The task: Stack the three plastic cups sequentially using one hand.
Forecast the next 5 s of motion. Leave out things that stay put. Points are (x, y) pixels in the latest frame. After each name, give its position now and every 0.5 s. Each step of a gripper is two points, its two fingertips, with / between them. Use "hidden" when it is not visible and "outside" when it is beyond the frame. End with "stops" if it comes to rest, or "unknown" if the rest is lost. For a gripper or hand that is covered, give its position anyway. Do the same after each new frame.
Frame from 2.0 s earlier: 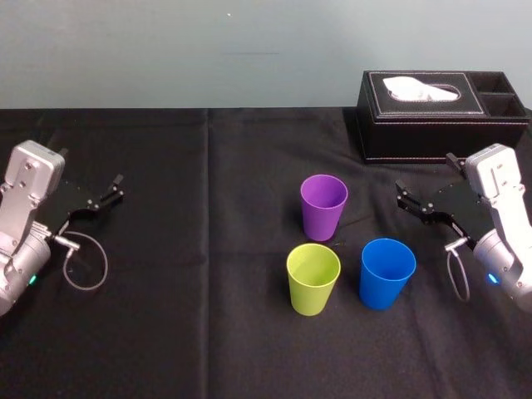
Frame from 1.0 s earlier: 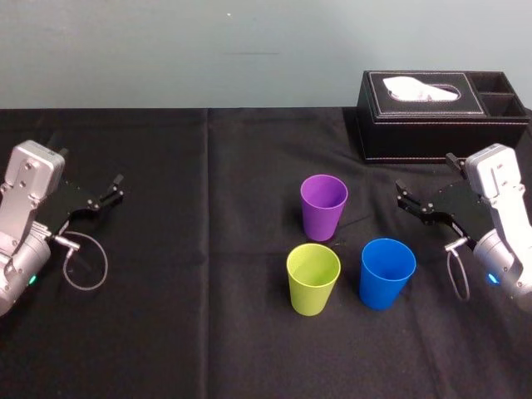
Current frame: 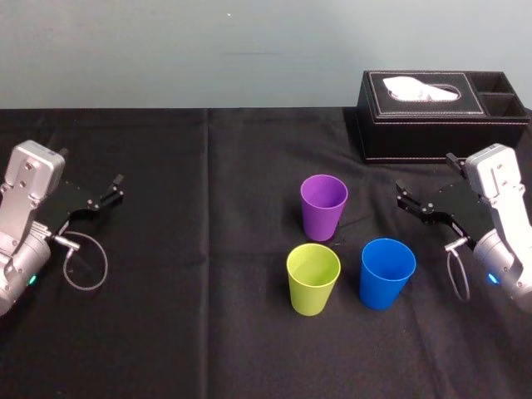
blue plastic cup: (386, 273) (386, 273) (386, 273) (386, 273) (386, 273) (386, 273) (386, 273) (386, 272) (386, 271) (389, 266) (396, 252)
robot's right gripper: (399, 179)/(446, 156) (400, 179)/(446, 156) (410, 188)/(456, 166) (410, 241)/(450, 208) (404, 283)/(440, 244) (396, 297)/(431, 261) (385, 298)/(419, 262) (370, 287)/(402, 251) (355, 278)/(387, 242) (359, 273)/(383, 247) (360, 273)/(383, 247)

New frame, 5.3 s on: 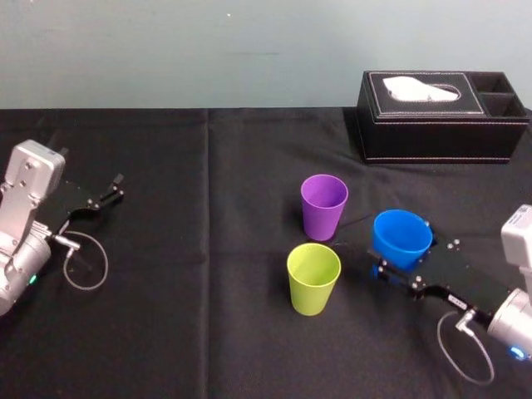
blue plastic cup: (400, 244) (383, 199) (361, 161) (335, 160) (330, 168) (330, 172) (328, 181) (323, 200) stops
robot's right gripper: (369, 249)/(396, 224) (371, 197)/(402, 172) (329, 163)/(360, 138) (301, 163)/(329, 141) (305, 170)/(333, 148) (305, 176)/(331, 154) (304, 179)/(330, 157) (300, 183)/(336, 153) (302, 179)/(339, 148) (346, 222)/(379, 187) (354, 292)/(380, 247)

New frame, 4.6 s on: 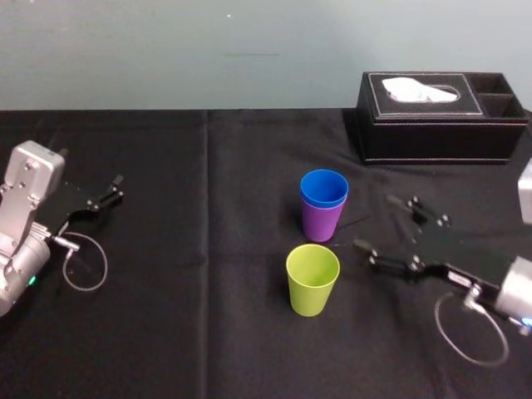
lime green plastic cup: (313, 278) (313, 278) (313, 278) (313, 278) (313, 278) (313, 277) (314, 275) (322, 258) (340, 214) (343, 168) (338, 159)
robot's right gripper: (354, 240)/(384, 202) (347, 299)/(372, 253) (326, 304)/(350, 260) (313, 299)/(336, 255) (292, 293)/(315, 250) (294, 288)/(312, 253) (295, 286)/(312, 255) (300, 273)/(319, 240) (320, 222)/(343, 193) (322, 174)/(347, 146) (316, 161)/(340, 135)

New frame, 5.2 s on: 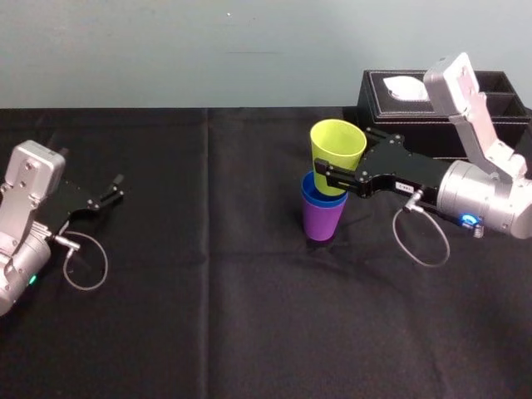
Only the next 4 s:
lime green plastic cup: (336, 155) (333, 165) (330, 175) (328, 183) (326, 190) (324, 195) stops
robot's right gripper: (316, 160)/(340, 136) (311, 172)/(334, 149) (311, 178)/(334, 155) (308, 182)/(339, 150) (309, 179)/(341, 147) (355, 161)/(395, 132) (404, 172)/(447, 148) (414, 185)/(457, 163) (414, 185)/(456, 162)

